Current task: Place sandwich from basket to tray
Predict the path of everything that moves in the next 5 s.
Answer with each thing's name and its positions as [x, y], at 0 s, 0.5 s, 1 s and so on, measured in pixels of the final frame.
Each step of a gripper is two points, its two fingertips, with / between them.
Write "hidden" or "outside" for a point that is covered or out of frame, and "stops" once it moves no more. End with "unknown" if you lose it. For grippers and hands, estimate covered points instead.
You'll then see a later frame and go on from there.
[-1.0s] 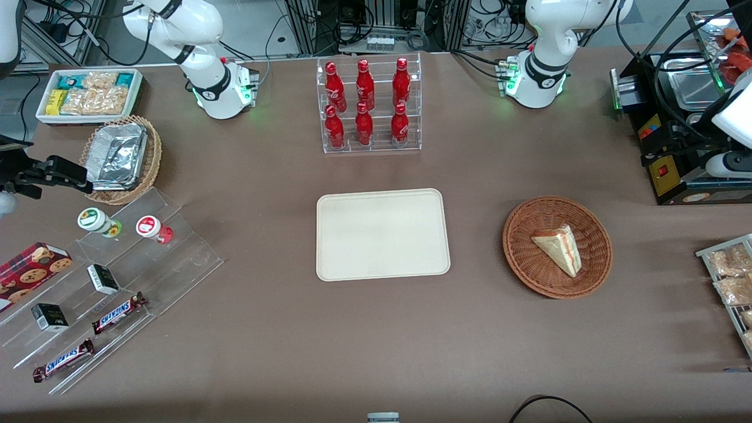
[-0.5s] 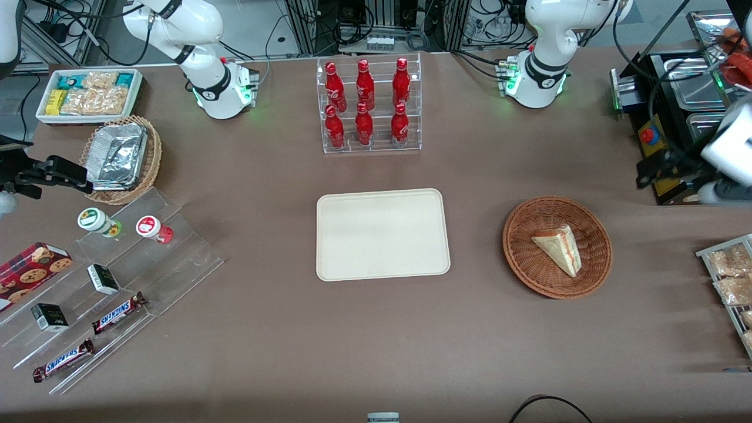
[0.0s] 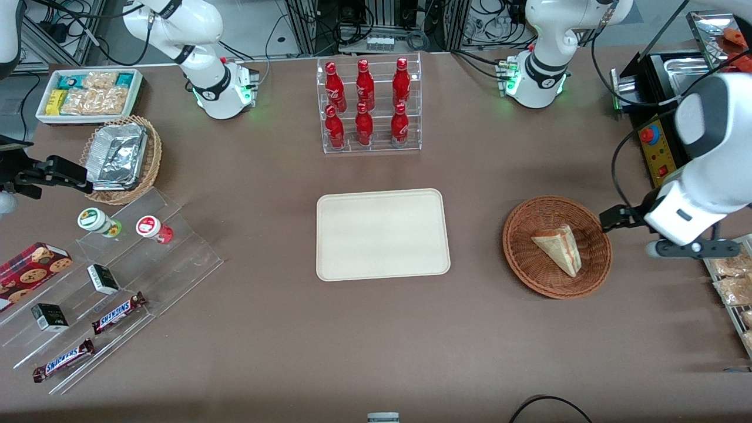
triangular sandwich: [560, 249] [560, 249] [560, 249] [560, 249] [560, 249] [560, 249] [568, 250] [529, 244] [473, 241] [429, 235] [397, 235]
gripper: [605, 229]/[648, 228] [584, 243]/[622, 238] [562, 250]/[593, 236] [553, 247]/[580, 233] [547, 250]/[573, 235] [552, 248]/[565, 241] [564, 244]/[572, 240] [527, 233]/[533, 230] [463, 226]/[470, 224] [416, 215]/[423, 213] [389, 220]/[396, 220]

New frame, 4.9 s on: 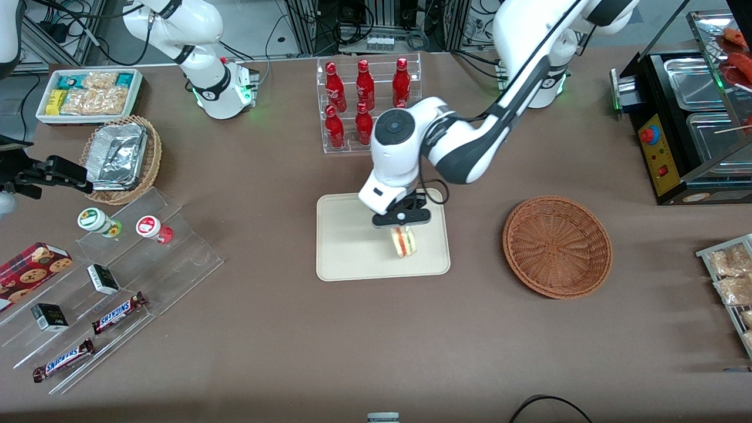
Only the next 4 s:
triangular sandwich: [401, 235] [387, 234] [379, 234] stops
gripper: [396, 219]/[402, 218] [383, 220]/[389, 220] [377, 222]/[383, 222] [367, 222]/[388, 223] [363, 222]/[398, 220] [426, 212]/[466, 201] [505, 190]/[550, 183] [592, 170]/[642, 169] [637, 158]/[687, 160]

